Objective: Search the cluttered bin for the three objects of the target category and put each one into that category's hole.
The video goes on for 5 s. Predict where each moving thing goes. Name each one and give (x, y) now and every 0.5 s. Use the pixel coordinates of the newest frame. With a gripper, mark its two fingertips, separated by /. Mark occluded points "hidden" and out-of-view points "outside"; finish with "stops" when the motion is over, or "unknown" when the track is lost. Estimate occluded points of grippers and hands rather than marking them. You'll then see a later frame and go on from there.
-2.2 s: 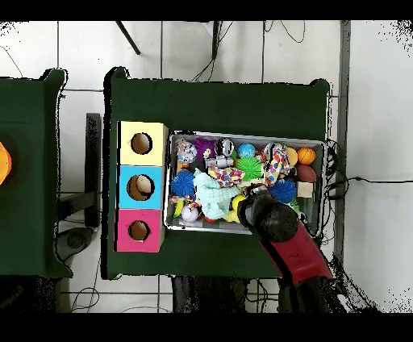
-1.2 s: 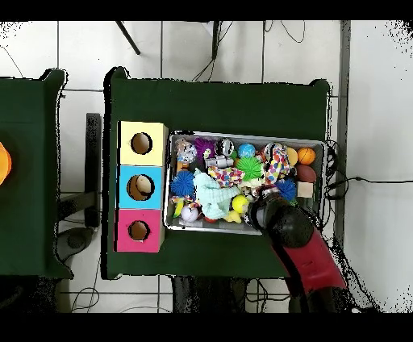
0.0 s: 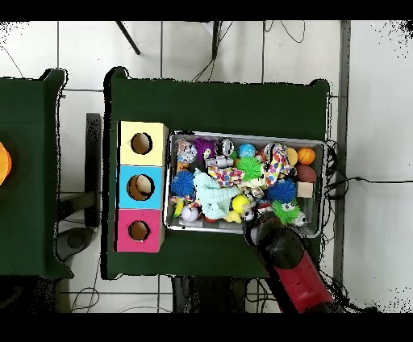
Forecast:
gripper: (259, 207)/(263, 219) (253, 208)/(256, 219) (252, 211)/(255, 222) (251, 212)/(255, 223) (256, 213)/(259, 224) (255, 215)/(258, 226) (255, 217)/(257, 228) (258, 217)/(261, 228) (256, 217)/(259, 228) (256, 217)/(259, 228) (259, 219)/(260, 223)

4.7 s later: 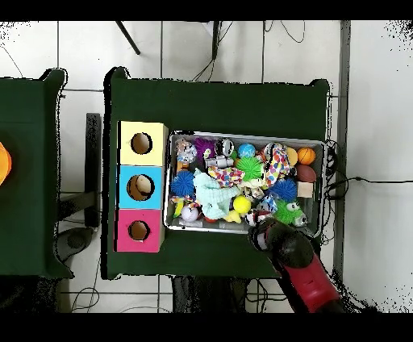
blue and white wrapped packet: (267, 204) (274, 204) (277, 205) (278, 206) (279, 206) (291, 206) (294, 203) (297, 202) (301, 199) (305, 196) (306, 194)
green spiky toy with eyes: (288, 212) (292, 211) (293, 212) (294, 212) (294, 212) (296, 214) (297, 216) (299, 216) hidden hidden hidden
gripper: (257, 216)/(260, 228) (262, 219)/(262, 219) (266, 219)/(266, 219) (268, 221)/(268, 221) (271, 222)/(271, 222) (277, 218)/(277, 218) (283, 215)/(283, 215) (285, 215)/(285, 215) (287, 211)/(287, 211) (292, 206)/(292, 206) (292, 206)/(292, 206)

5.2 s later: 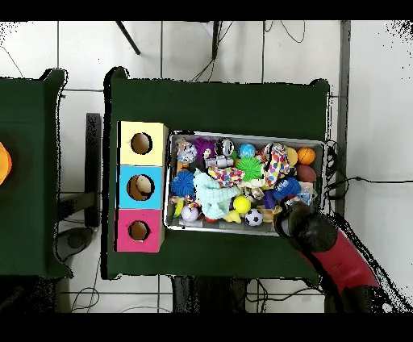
blue and white wrapped packet: (306, 194) (306, 194) (304, 194) (304, 193) (306, 192) (306, 192) (306, 192) (309, 190) (313, 185) (314, 181) (316, 178)
green spiky toy with eyes: hidden hidden (291, 212) (291, 212) (292, 212) (292, 212) (291, 212) (292, 211) (297, 209) stops
gripper: (290, 202)/(294, 210) (290, 201)/(296, 212) (296, 204)/(302, 215) (299, 209)/(304, 220) (303, 205)/(309, 216) (300, 202)/(305, 213) (294, 204)/(300, 215) (298, 200)/(303, 211) (306, 194)/(311, 204) (308, 191)/(313, 202) (309, 187)/(314, 198)

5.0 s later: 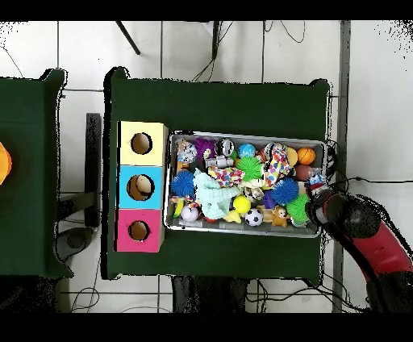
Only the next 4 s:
blue and white wrapped packet: (316, 178) (317, 172) (314, 170) (314, 169) (313, 169) (309, 171) (306, 171) stops
gripper: (309, 187)/(314, 197) (314, 189)/(315, 191) (311, 188)/(311, 189) (311, 188)/(311, 189) (307, 188)/(308, 189) (290, 183)/(290, 183) (287, 183)/(287, 183) (312, 183)/(312, 183) (326, 184)/(326, 184)

